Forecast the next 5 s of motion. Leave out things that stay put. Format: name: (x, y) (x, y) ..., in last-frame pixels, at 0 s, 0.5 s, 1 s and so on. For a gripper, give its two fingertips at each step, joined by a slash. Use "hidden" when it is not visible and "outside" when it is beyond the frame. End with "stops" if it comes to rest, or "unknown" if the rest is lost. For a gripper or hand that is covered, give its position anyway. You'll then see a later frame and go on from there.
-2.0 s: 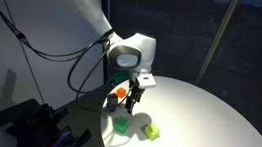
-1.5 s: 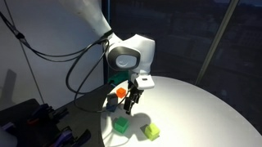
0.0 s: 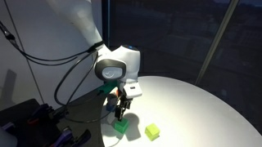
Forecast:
gripper: (120, 120)/(127, 109) (119, 123)/(126, 112) (117, 126)/(124, 114) (116, 127)/(124, 115) (117, 128)/(125, 117) (118, 130)/(126, 118) (118, 131)/(126, 120) (120, 130)/(124, 123) (120, 130)/(125, 123) (122, 130)/(126, 122) (124, 128)/(128, 120)

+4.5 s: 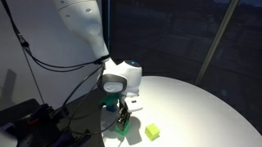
green cube: (122, 127) (124, 125) (125, 122) (126, 118) (126, 113) (124, 108) (121, 103) (120, 99) (120, 97) stops
gripper: (122, 130)/(126, 122) (124, 128)/(128, 120) (125, 125)/(129, 117) (127, 121)/(130, 113) (127, 117)/(130, 109) (125, 110)/(126, 103) (123, 104)/(124, 98) (122, 101)/(122, 95) stops

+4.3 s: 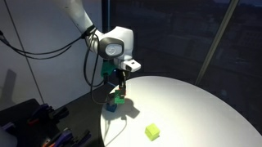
green cube: (120, 97) (119, 97) (119, 97) (119, 96) (120, 93) (120, 90) (118, 87) (116, 85) (114, 86) (112, 88) (112, 89)
gripper: (122, 98)/(121, 93) (121, 99)/(121, 93) (121, 99)/(121, 93) (122, 99)/(121, 94) (123, 96)/(123, 91) (123, 91)/(122, 86) (121, 88)/(119, 83) (120, 86)/(117, 81) (118, 86)/(114, 82) (116, 88)/(112, 84) (116, 89)/(112, 85)

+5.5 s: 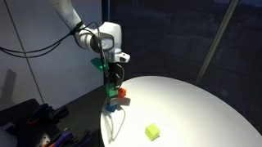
gripper: (116, 90)/(112, 86) (115, 91)/(111, 87) (115, 92)/(111, 88) (116, 92)/(110, 87) (117, 92)/(110, 86) (117, 88)/(110, 81) (114, 78)/(108, 71) (108, 70)/(101, 64) (103, 64)/(95, 59) (99, 59)/(91, 54) (97, 58)/(88, 53)

